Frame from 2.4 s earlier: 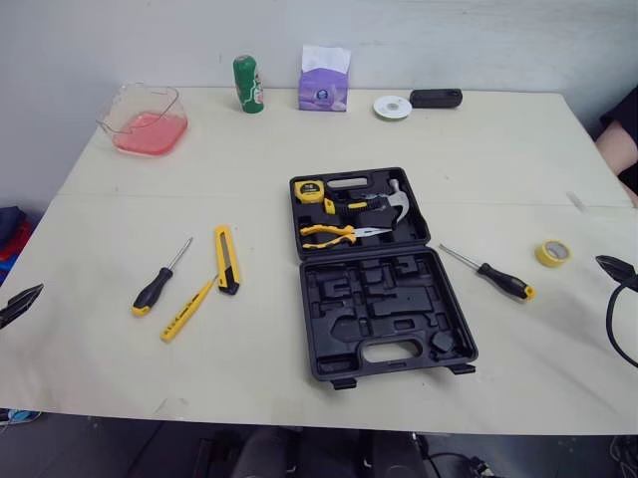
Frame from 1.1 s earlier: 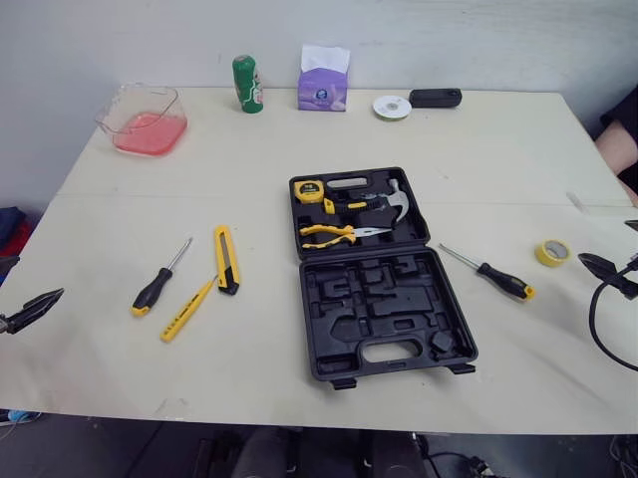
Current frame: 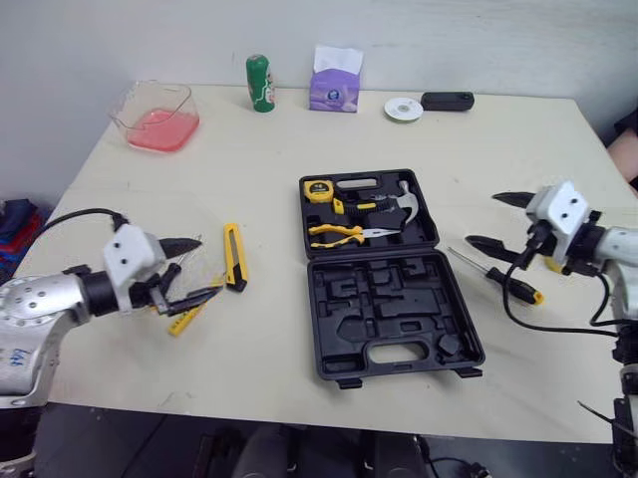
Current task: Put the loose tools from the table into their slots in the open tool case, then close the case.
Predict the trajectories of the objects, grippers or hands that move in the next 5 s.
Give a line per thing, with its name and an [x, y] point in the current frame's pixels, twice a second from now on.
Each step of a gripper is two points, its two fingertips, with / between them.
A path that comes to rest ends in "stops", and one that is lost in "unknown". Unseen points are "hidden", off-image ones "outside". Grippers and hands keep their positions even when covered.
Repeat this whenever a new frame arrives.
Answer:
black plastic tool case: [383, 279] [382, 279] [381, 279] [381, 279] [376, 282] [362, 297] [349, 311] [349, 314] [351, 314] [349, 315] [344, 315]
left gripper: [202, 242]/[223, 287] [248, 248]/[258, 270] [287, 254]/[288, 258] [301, 258]/[300, 263] [302, 261]/[301, 267] [290, 272]/[289, 278] [282, 283]/[280, 289] [208, 271]/[220, 286] [118, 253]/[148, 280] [46, 276]/[60, 290] outside
right gripper: [491, 196]/[465, 238] [475, 217]/[462, 238] [459, 234]/[458, 239] [444, 241]/[443, 246] [430, 249]/[430, 254] [421, 267]/[422, 272] [414, 287]/[415, 293] [483, 273]/[469, 291] [570, 251]/[539, 283] [633, 259]/[613, 300] outside

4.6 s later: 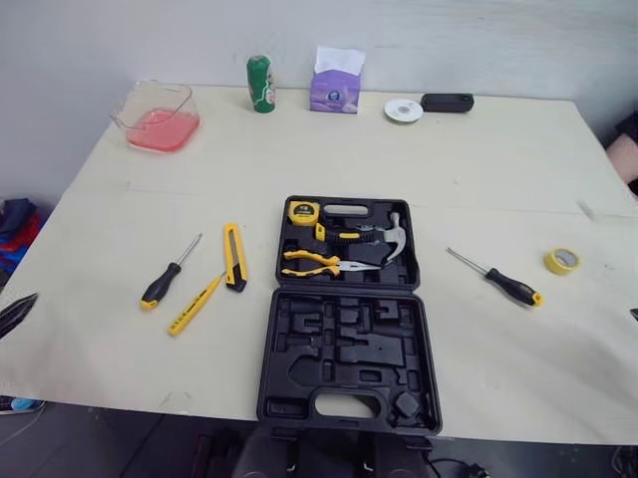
black and yellow screwdriver: [168, 275] [159, 281] [161, 280] [159, 280] [164, 279] [169, 278] [180, 247] [261, 248] [323, 284] [339, 299] [334, 300]
left gripper: [37, 293]/[38, 297] outside [38, 289]/[38, 293] [87, 279]/[125, 296] [116, 282]/[145, 296] [146, 285]/[165, 296] [166, 254]/[181, 268] [238, 246]/[245, 271] [300, 279]/[296, 296] [318, 291]/[313, 306] [314, 292]/[309, 307]
right gripper: [636, 269]/[630, 311] outside [590, 217]/[549, 257] [456, 229]/[445, 291] [439, 226]/[428, 291] [423, 223]/[411, 291] [418, 231]/[407, 296] [433, 239]/[423, 302] [446, 258]/[435, 318] [446, 267]/[434, 326] [449, 269]/[436, 328]

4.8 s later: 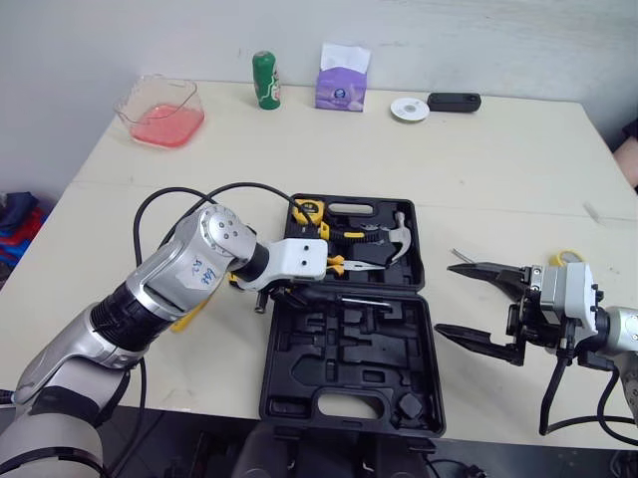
left gripper: [312, 290]/[307, 305] [316, 296]/[311, 311] [318, 289]/[309, 319] [336, 270]/[330, 285] [349, 263]/[347, 268] [337, 292]/[335, 297] [337, 296]/[335, 301] [337, 300]/[335, 305] [329, 294]/[327, 300] [229, 253]/[243, 272] [81, 262]/[104, 284]
right gripper: [447, 268]/[434, 327] [452, 272]/[439, 331] [452, 272]/[439, 331] [455, 276]/[443, 334] [458, 282]/[446, 339] [459, 292]/[448, 347] [460, 290]/[448, 345] [461, 288]/[449, 342] [471, 280]/[455, 333] [551, 273]/[519, 317] [636, 274]/[590, 310]

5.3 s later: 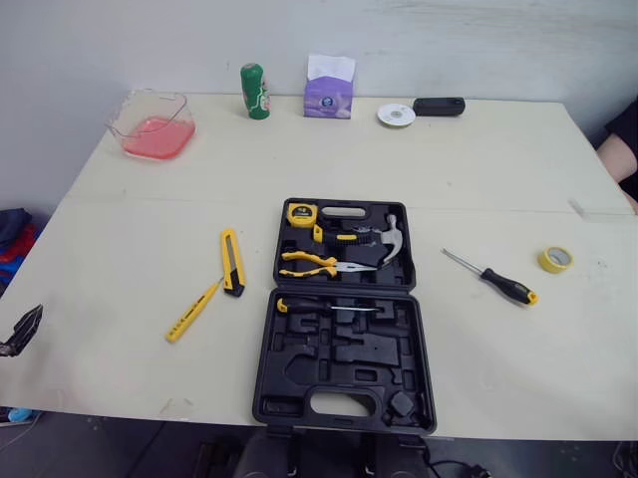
black and yellow screwdriver: [494, 279] [492, 278] [494, 278] [497, 279] [493, 278] [471, 286] [421, 306] [371, 327] [357, 326] stops
left gripper: [41, 305]/[43, 309] [83, 272]/[92, 283] [191, 218]/[221, 263] [304, 246]/[310, 309] [323, 265]/[323, 333] [315, 270]/[315, 339] [293, 277]/[291, 343] [272, 283]/[268, 347] [264, 291]/[263, 354] stops
right gripper: outside outside [578, 276]/[542, 305] [539, 274]/[516, 306] [520, 274]/[503, 298] [489, 286]/[481, 302] [441, 303]/[438, 321] [393, 319]/[396, 340] [378, 318]/[381, 335] [379, 316]/[382, 333] [376, 311]/[381, 335]

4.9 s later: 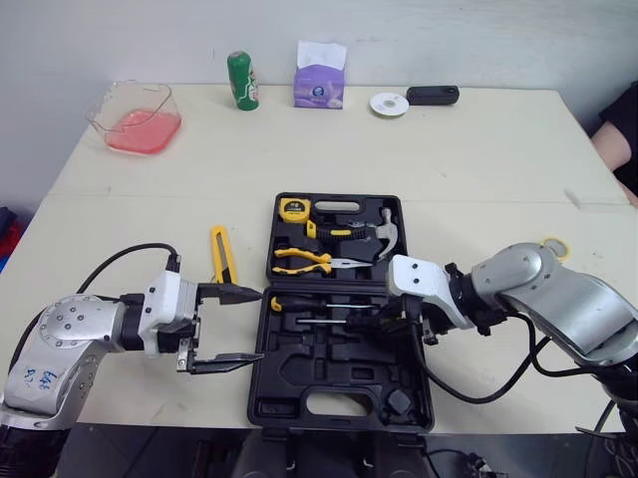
black plastic tool case: [340, 315] [341, 315] [343, 315] [341, 315] [339, 315] [336, 315] [333, 315] [333, 315] [331, 316] stops
black and yellow screwdriver: [320, 305] [320, 305] [322, 304] [320, 304] [318, 304] [316, 304] [314, 305] [314, 305] [311, 306] stops
yellow voltage tester pen: [183, 314] [184, 313] [186, 312] [184, 314] [182, 315] [181, 317] [179, 319] [179, 319] [176, 320] stops
left gripper: [263, 296]/[264, 356] [269, 290]/[272, 350] [272, 289]/[274, 350] [269, 289]/[271, 350] [266, 293]/[268, 352] [265, 297]/[267, 355] [260, 290]/[265, 347] [234, 279]/[244, 330] [151, 298]/[159, 330] [69, 318]/[74, 330] [48, 319]/[63, 327]
right gripper: [375, 315]/[379, 332] [382, 301]/[388, 347] [382, 298]/[386, 344] [359, 301]/[359, 311] [351, 315]/[351, 322] [346, 317]/[347, 324] [343, 316]/[343, 323] [344, 318]/[344, 325] outside outside outside

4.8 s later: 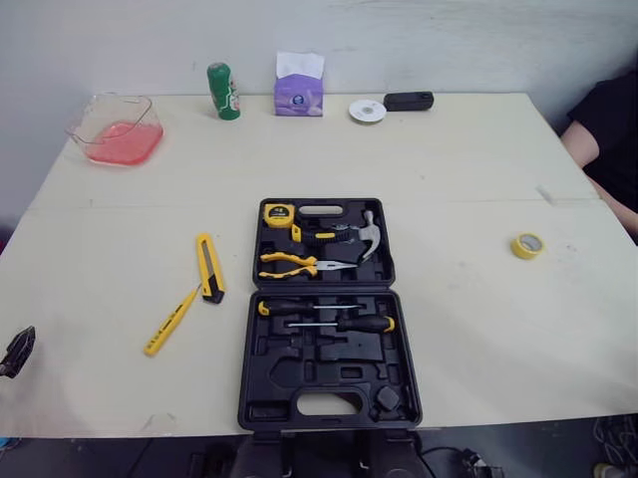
black plastic tool case: [327, 317] [327, 317] [329, 317] [331, 317] [334, 317] [332, 317] [332, 317] [333, 317] [335, 317] stops
black and yellow screwdriver: [307, 308] [307, 308] [309, 308] [311, 307] [314, 307] [311, 308] [311, 308] [313, 308] [315, 308] [321, 306] [320, 306]
yellow voltage tester pen: [171, 322] [171, 322] [174, 320] [177, 319] [180, 317] [157, 316] [208, 309] [264, 327] [304, 338] [311, 338] [310, 338]
left gripper: [31, 326]/[35, 330] [74, 310]/[105, 324] [109, 306]/[145, 322] [139, 309]/[164, 324] [169, 313]/[184, 325] [150, 318]/[161, 326] [206, 302]/[210, 320] [256, 319]/[255, 337] [294, 331]/[289, 348] [301, 332]/[296, 348] [316, 309]/[298, 344]
right gripper: outside [547, 241]/[510, 275] [516, 247]/[486, 287] [463, 256]/[446, 307] [411, 266]/[406, 328] [410, 267]/[406, 329] [417, 272]/[413, 332] [421, 283]/[416, 343] [424, 289]/[419, 350] [425, 286]/[419, 347] [423, 283]/[417, 343]

